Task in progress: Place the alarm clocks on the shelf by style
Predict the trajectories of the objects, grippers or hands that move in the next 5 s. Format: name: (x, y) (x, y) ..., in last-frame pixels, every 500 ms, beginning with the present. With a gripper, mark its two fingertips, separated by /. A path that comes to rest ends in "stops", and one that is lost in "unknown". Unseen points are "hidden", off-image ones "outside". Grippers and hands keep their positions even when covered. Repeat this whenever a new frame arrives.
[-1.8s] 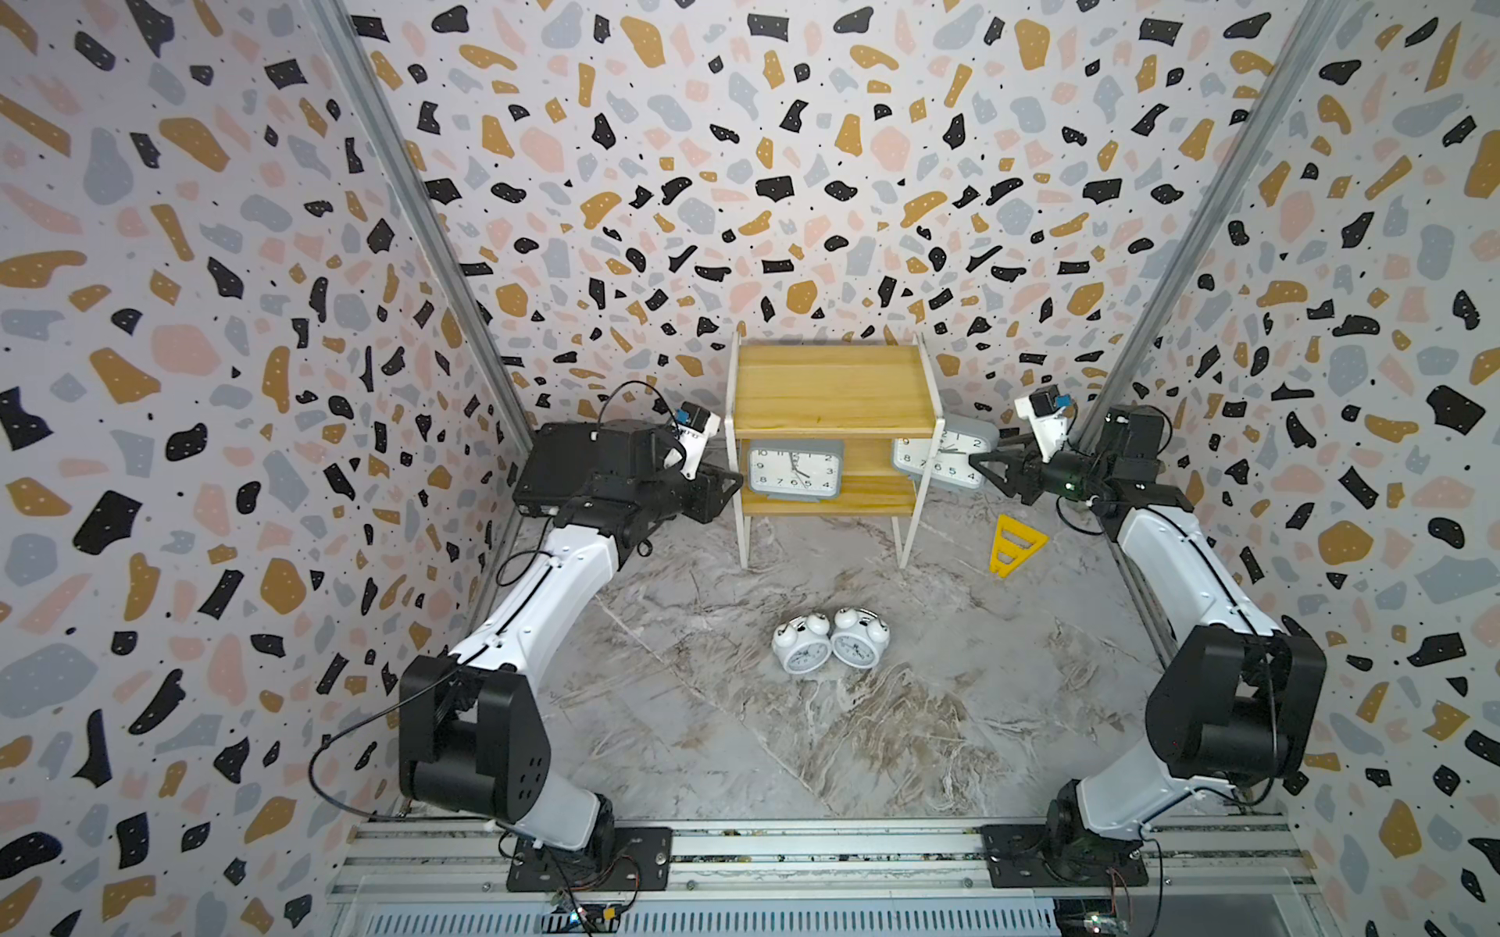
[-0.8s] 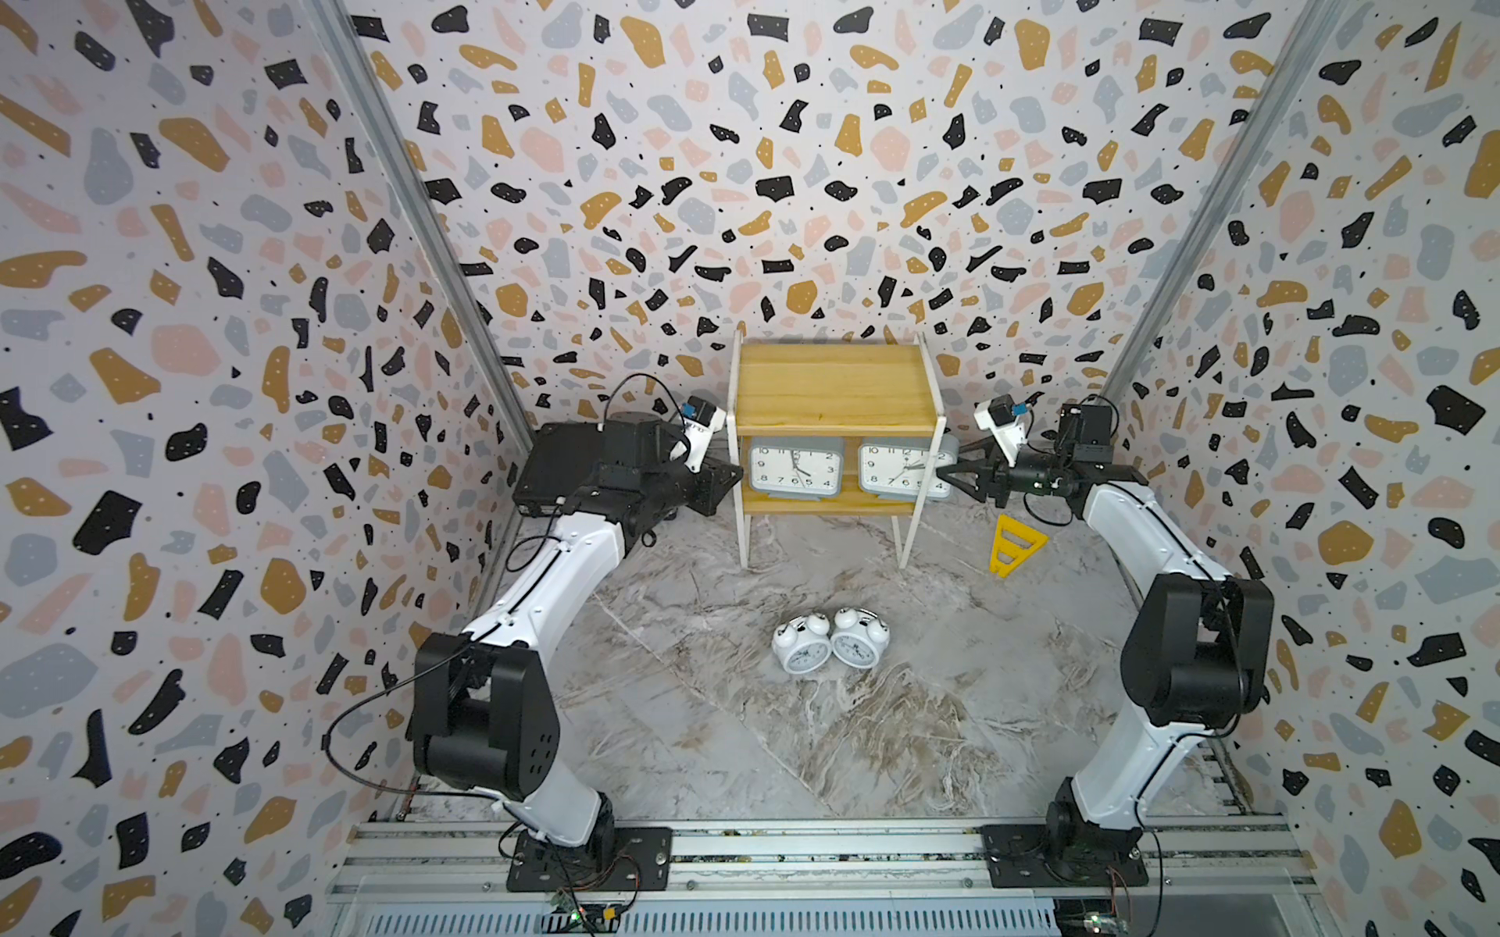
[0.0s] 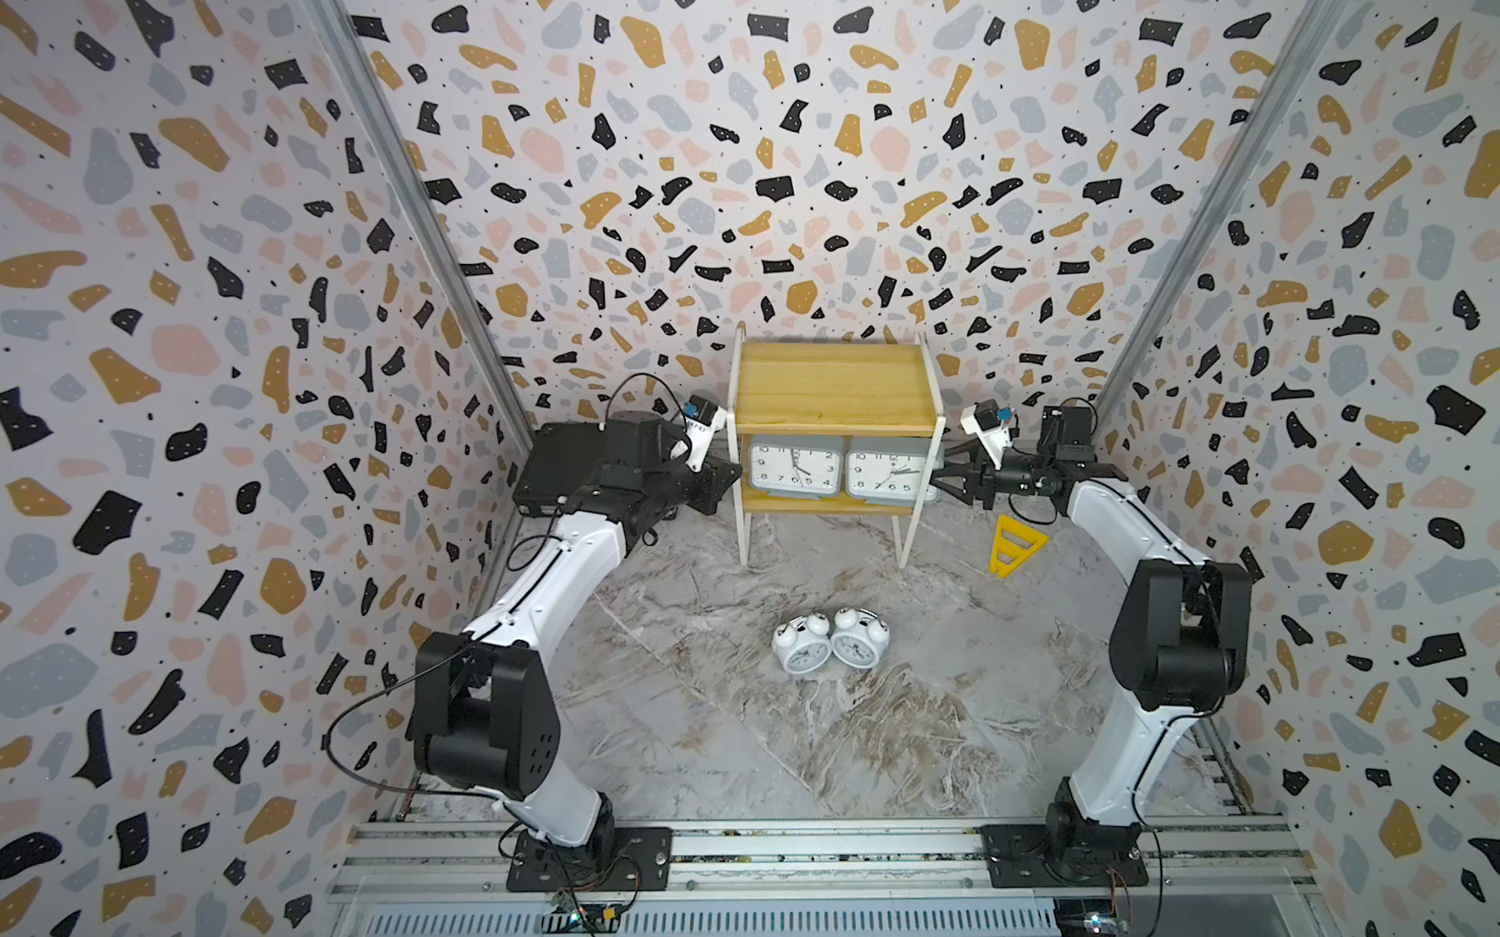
robot's left gripper: (732, 468)/(738, 470) (732, 468)/(738, 470) (732, 468)/(738, 470) (732, 468)/(738, 470) (732, 468)/(737, 471) (732, 468)/(738, 471) (732, 468)/(738, 471) (732, 468)/(738, 471) (731, 468)/(738, 471) (723, 469)/(737, 475) (700, 493)/(729, 505)
robot's right gripper: (924, 475)/(929, 460) (919, 473)/(924, 458) (917, 472)/(922, 457) (918, 475)/(927, 450) (957, 453)/(965, 441) (948, 463)/(949, 461) (934, 469)/(936, 467) (931, 466)/(933, 463) (930, 465)/(934, 460) (939, 468)/(950, 456) (972, 489)/(999, 477)

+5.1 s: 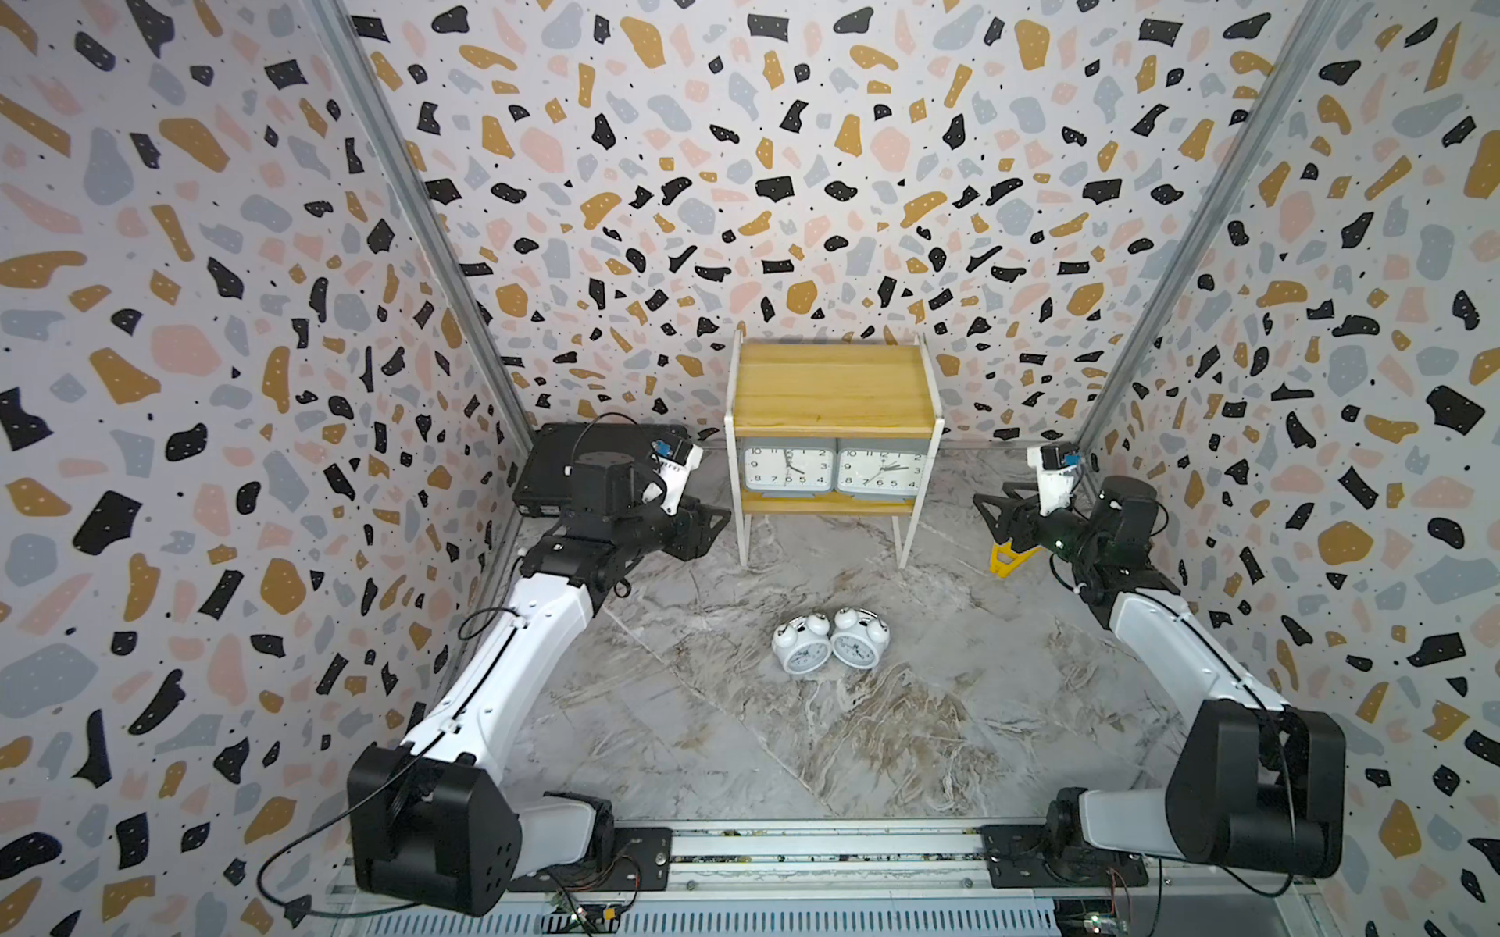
robot's left gripper: (699, 503)/(728, 515) (710, 574)/(737, 585) (753, 614)/(774, 628) (774, 623)/(791, 638) (782, 622)/(794, 633) (791, 619)/(792, 620) (790, 608)/(791, 609) (802, 602)/(803, 603) (812, 598)/(813, 599) (813, 601)/(813, 602) (799, 578)/(811, 614)
robot's right gripper: (976, 497)/(1005, 486) (976, 546)/(1007, 542) (966, 588)/(995, 582) (962, 591)/(991, 585) (961, 591)/(990, 586) (961, 593)/(989, 588) (933, 588)/(955, 575) (878, 589)/(883, 559) (846, 609)/(844, 585) (837, 608)/(836, 600) (838, 602)/(838, 601)

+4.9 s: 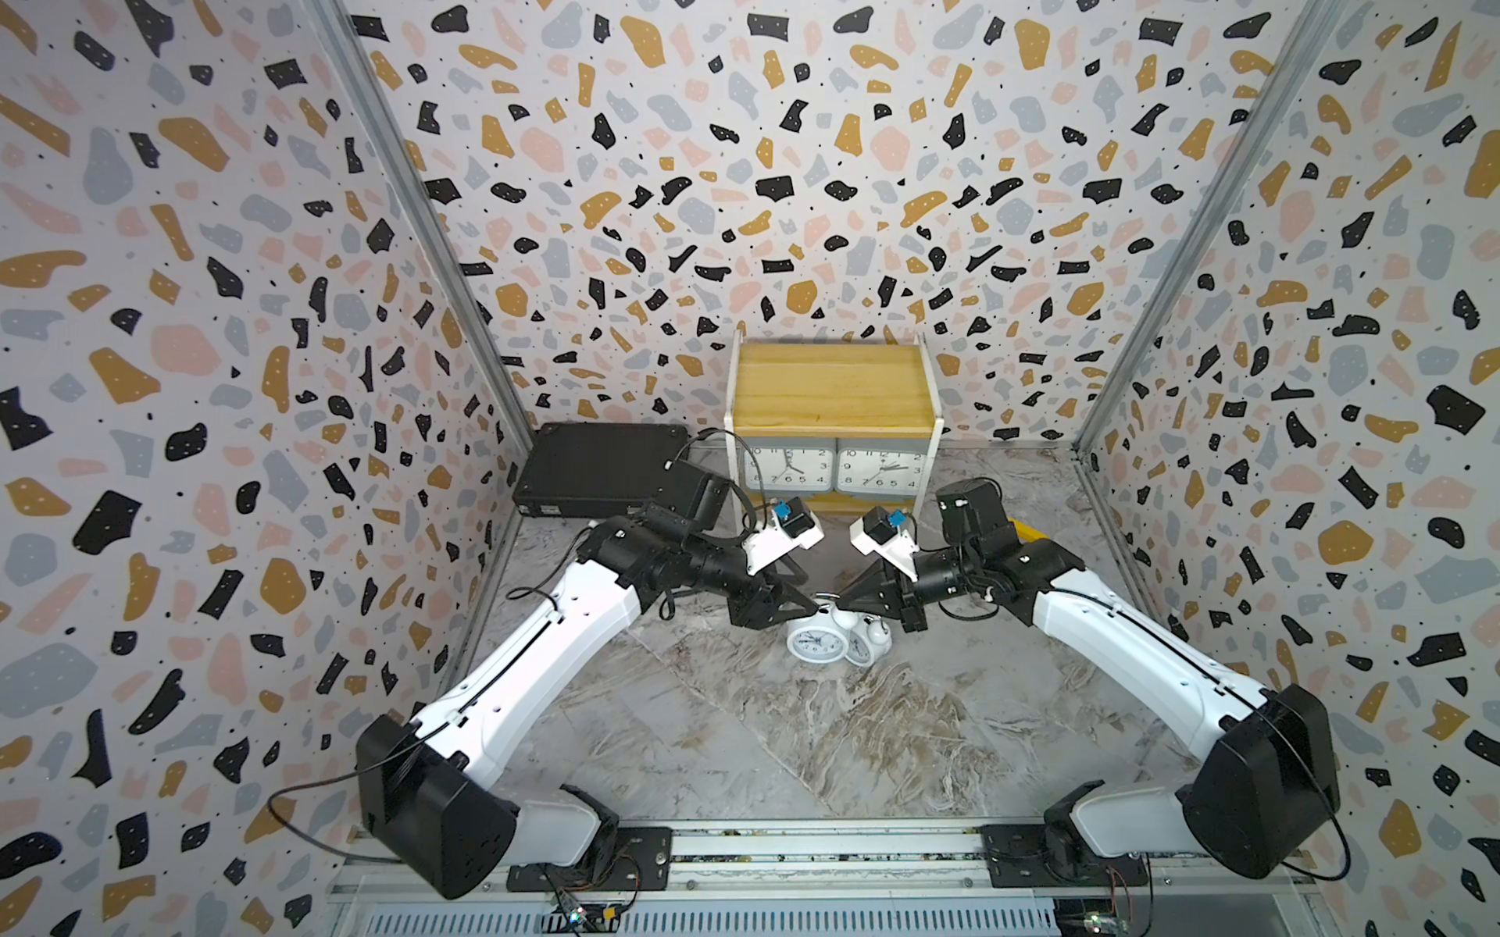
white twin-bell alarm clock: (818, 635) (825, 621) (825, 621) (825, 619) (825, 614) (820, 539) (813, 470) (806, 401) (801, 389) (797, 379) (793, 379)
robot's left gripper: (804, 579)/(814, 610) (774, 579)/(789, 624) (788, 587)/(794, 637) (798, 596)/(802, 633) (800, 598)/(804, 622) (790, 527)/(803, 550) (783, 446)/(801, 464) (778, 399)/(798, 412) (771, 381)/(790, 393) stops
robot's right gripper: (837, 604)/(837, 602) (848, 594)/(848, 592) (848, 592)/(848, 591) (846, 589)/(846, 588) (848, 588)/(846, 558) (903, 518)/(928, 489) (928, 482)/(961, 468) (920, 462)/(947, 453) (921, 452)/(932, 448) stops

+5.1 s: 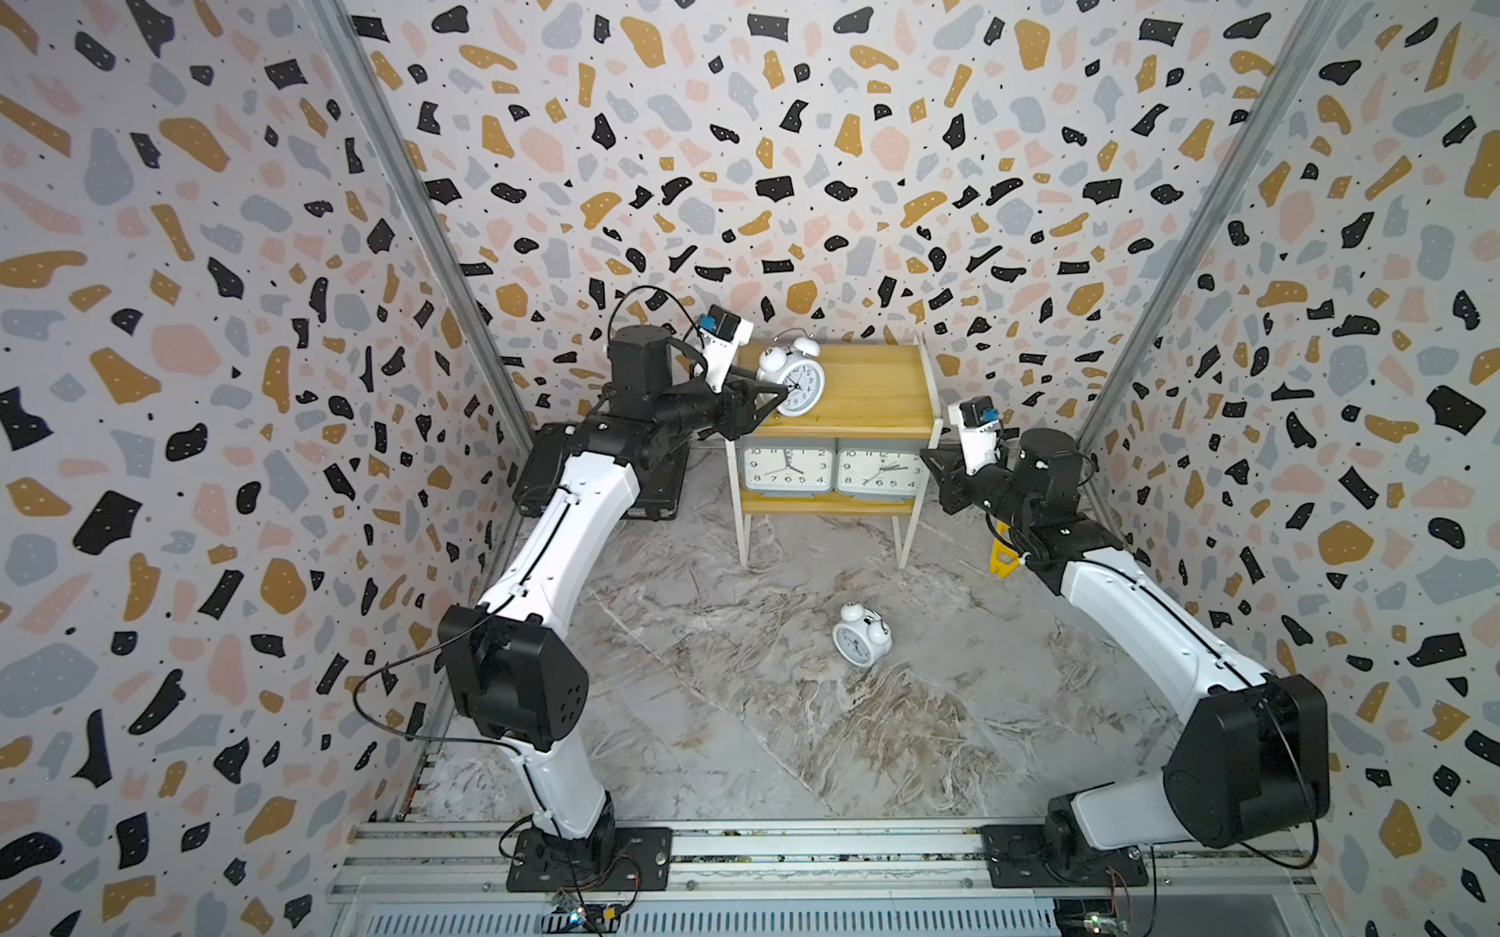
robot's left gripper: (767, 380)/(785, 392) (763, 377)/(784, 391) (753, 371)/(786, 394) (742, 371)/(777, 393) (731, 369)/(769, 389) (730, 371)/(771, 393) (717, 363)/(764, 391) (699, 453)/(745, 477) (706, 535)/(746, 553) (706, 548)/(745, 565) (706, 549)/(745, 565)
robot's right gripper: (921, 452)/(926, 449) (921, 452)/(926, 450) (921, 452)/(926, 450) (921, 452)/(926, 450) (920, 452)/(926, 450) (919, 453)/(928, 449) (923, 462)/(952, 448) (933, 525)/(962, 509) (923, 603)/(945, 589) (889, 624)/(901, 614) (876, 624)/(883, 618)

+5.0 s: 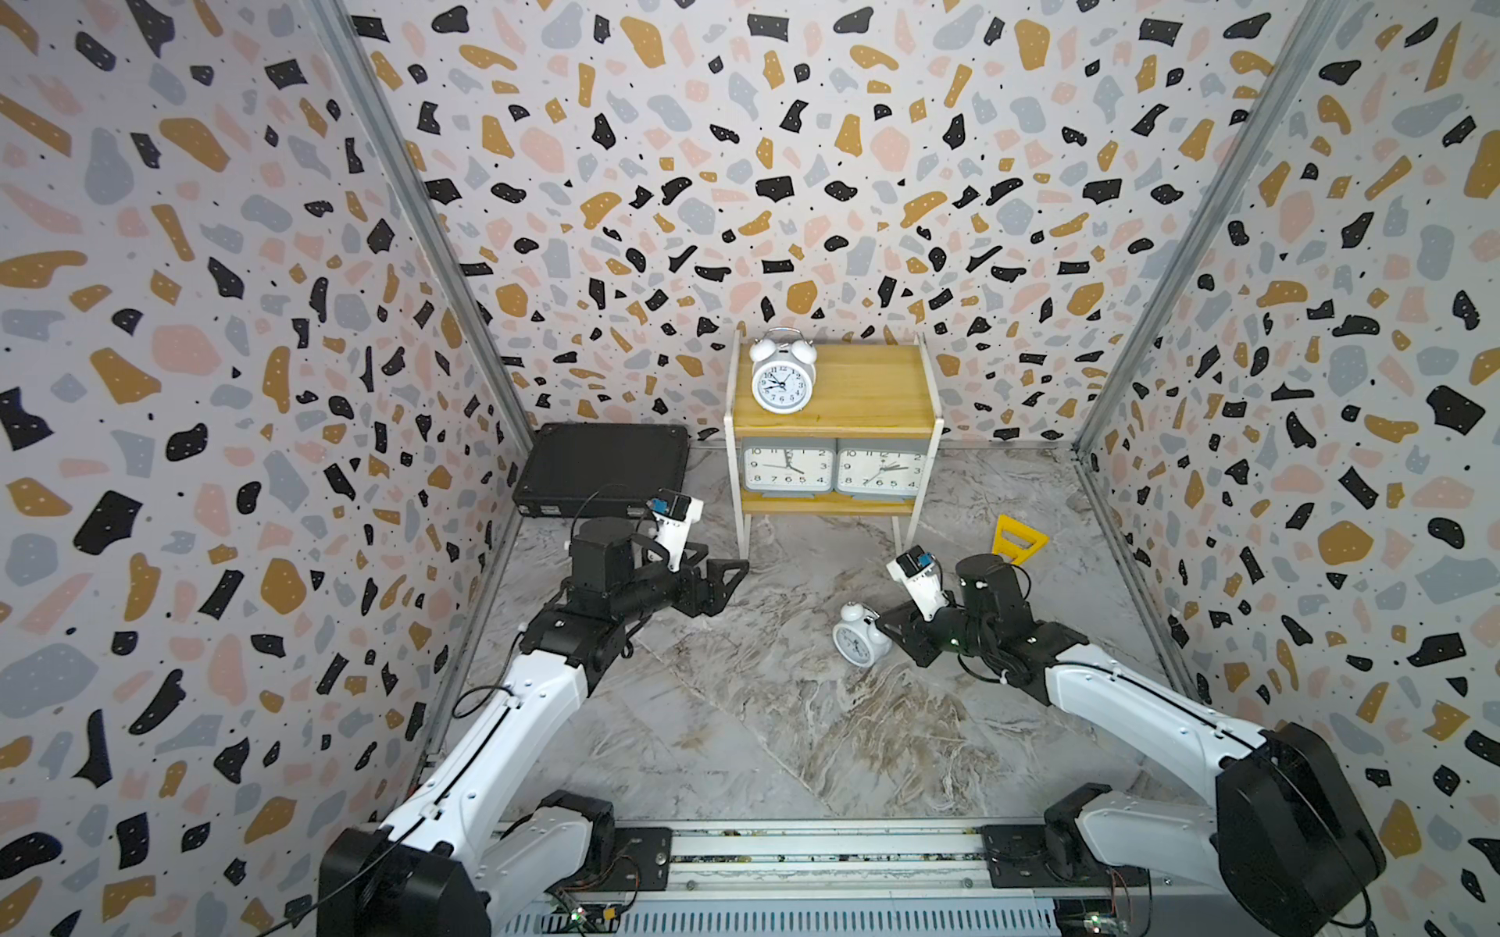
white twin-bell alarm clock: (860, 637) (860, 635) (860, 628) (838, 621) (832, 632) (833, 633) (835, 635) (828, 606) stops
robot's left gripper: (706, 549)/(745, 565) (708, 550)/(746, 567) (760, 549)/(783, 573) (807, 574)/(813, 608) (823, 586)/(823, 614) (832, 596)/(832, 613) (834, 600)/(834, 601) (819, 570)/(819, 571) stops
robot's right gripper: (876, 624)/(883, 618) (876, 616)/(877, 615) (869, 604)/(869, 603) (854, 596)/(854, 595) (852, 606)/(852, 605) (851, 607)/(851, 606) (851, 606)/(852, 598) (866, 597)/(875, 562) (864, 608)/(871, 569) (861, 616)/(862, 579) (862, 620)/(860, 587)

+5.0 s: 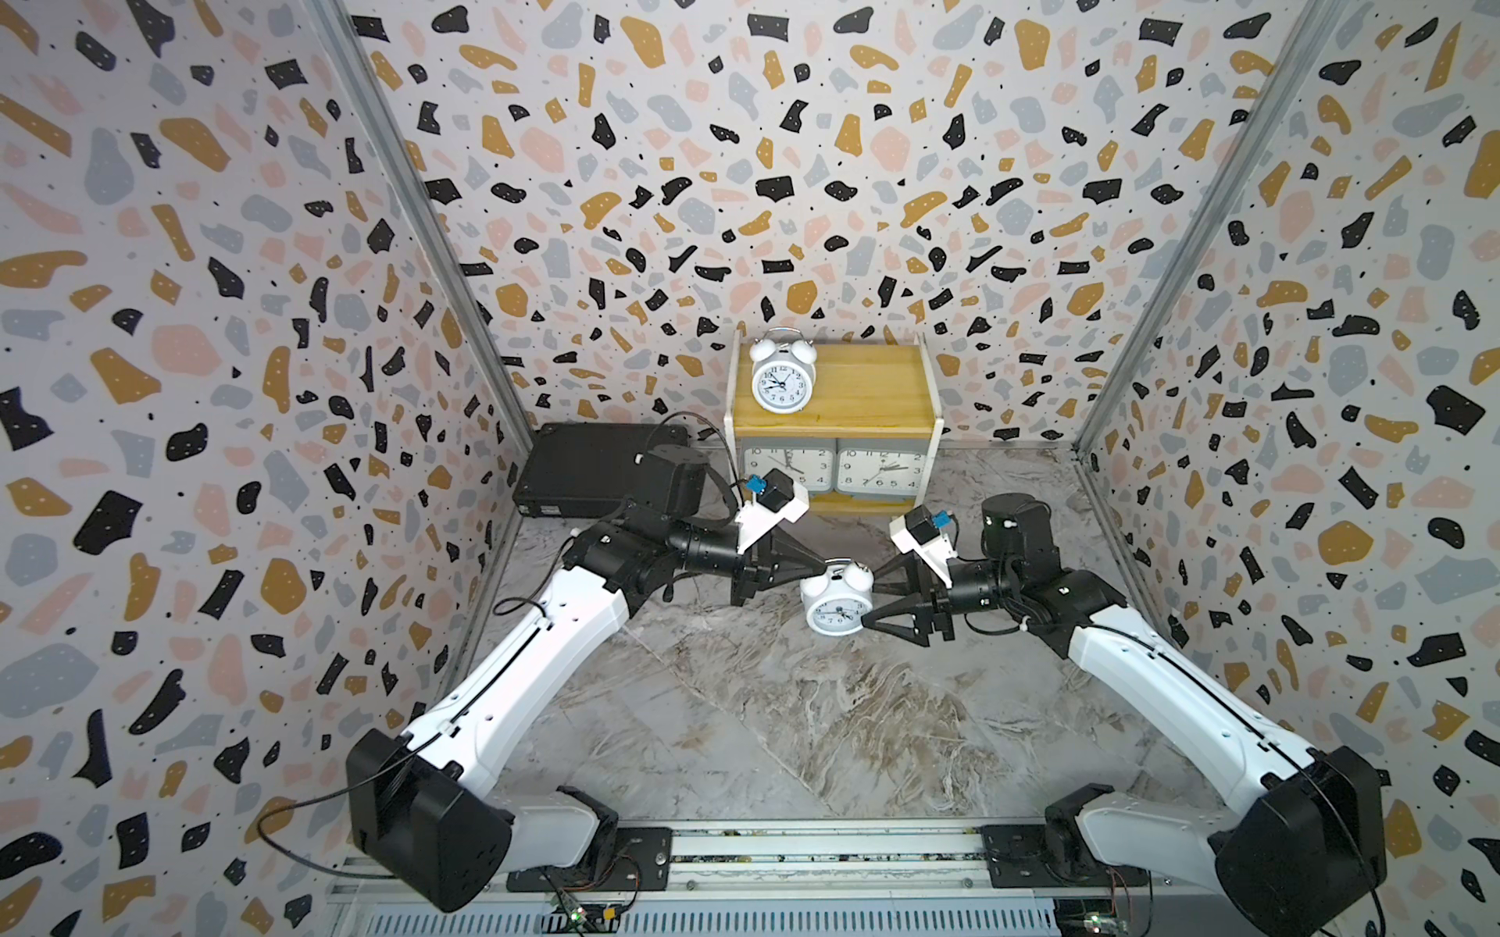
white twin-bell alarm clock: (837, 602) (838, 598) (849, 556) (870, 476) (879, 405) (879, 380) stops
robot's left gripper: (824, 567)/(824, 568) (824, 560)/(825, 567) (769, 504)/(789, 535) (714, 474)/(744, 494) (714, 459)/(741, 474) (726, 459)/(742, 468) stops
robot's right gripper: (862, 620)/(860, 587) (861, 613)/(860, 591) (869, 579)/(875, 558) (885, 493)/(898, 473) (891, 420)/(907, 403) (891, 390)/(907, 376) (887, 393)/(902, 380) (884, 393)/(899, 380) (885, 393)/(902, 379) (884, 394)/(907, 375) (891, 393)/(918, 372)

